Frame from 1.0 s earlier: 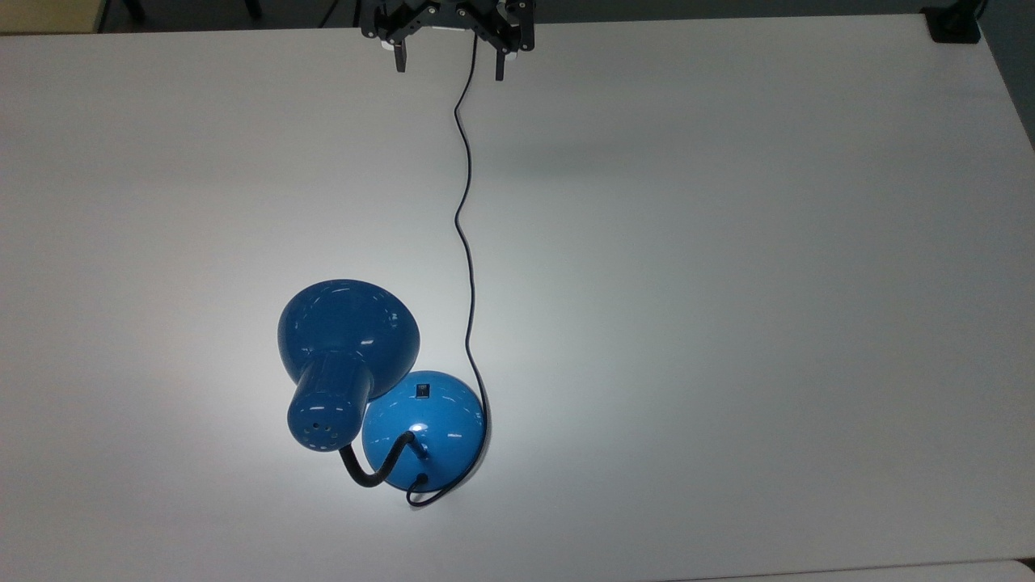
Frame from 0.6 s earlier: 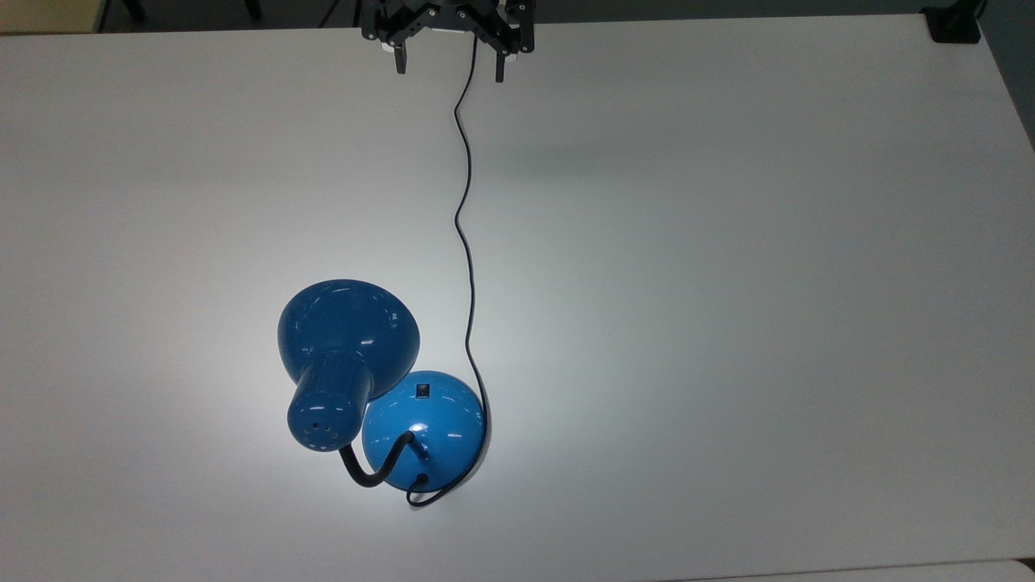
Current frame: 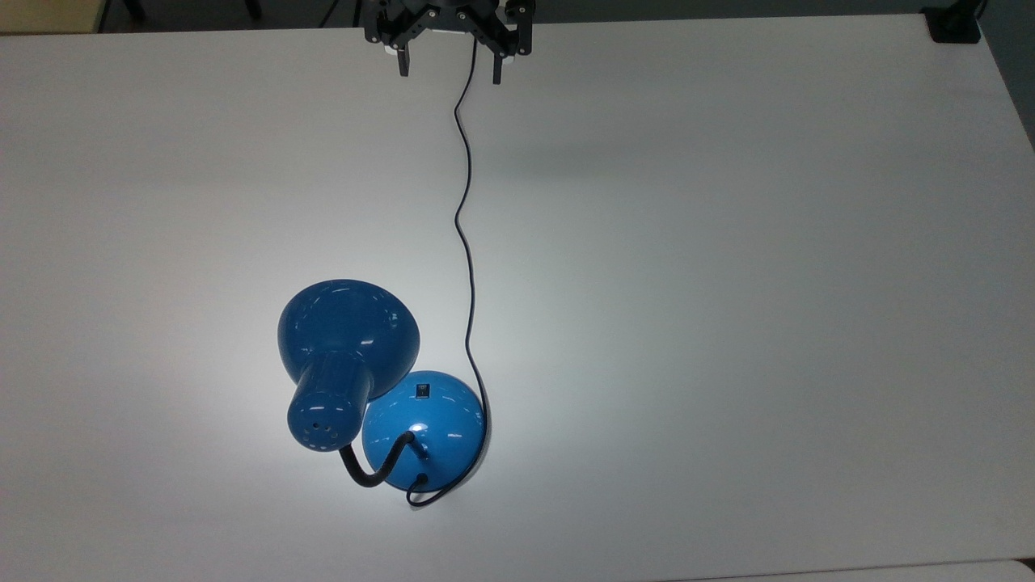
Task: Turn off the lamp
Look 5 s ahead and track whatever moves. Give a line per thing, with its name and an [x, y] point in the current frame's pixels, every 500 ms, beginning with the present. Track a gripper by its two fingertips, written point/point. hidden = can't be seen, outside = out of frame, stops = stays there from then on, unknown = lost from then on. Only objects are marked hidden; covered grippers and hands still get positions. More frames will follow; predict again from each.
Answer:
robot gripper: [404, 74]/[496, 82] [441, 87]/[459, 88] [451, 137]/[459, 137] [454, 232]/[462, 232] [437, 308]/[445, 308] [423, 356]/[431, 356] [416, 379]/[424, 379] [406, 384]/[414, 384] [406, 388]/[414, 388] [411, 390]/[419, 390] [413, 393]/[421, 394]

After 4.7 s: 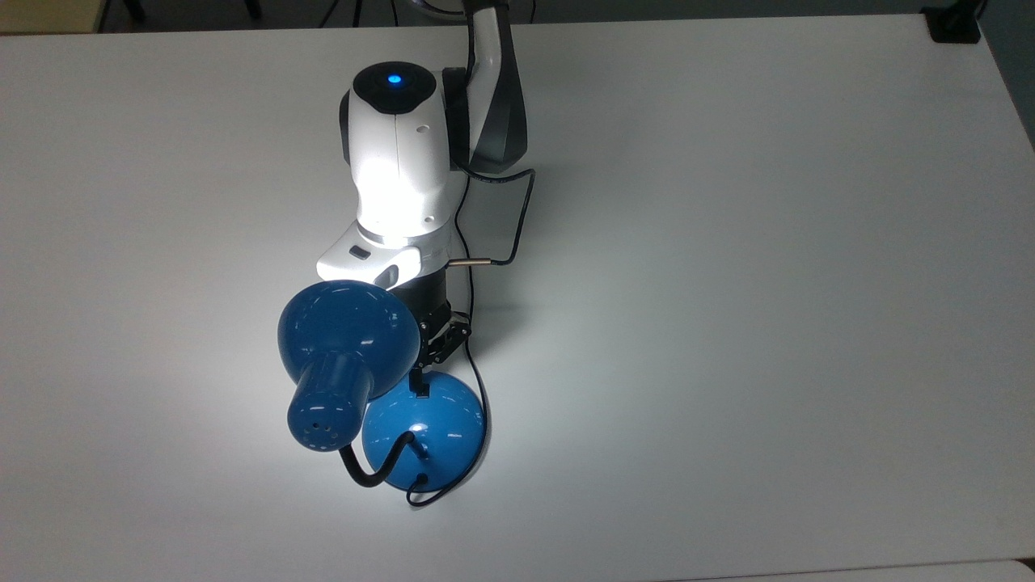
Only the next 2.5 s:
robot gripper: [412, 391]/[420, 391] [415, 390]/[424, 391] [428, 303]/[453, 302] [441, 213]/[485, 208] [425, 133]/[498, 128] [409, 60]/[509, 55]

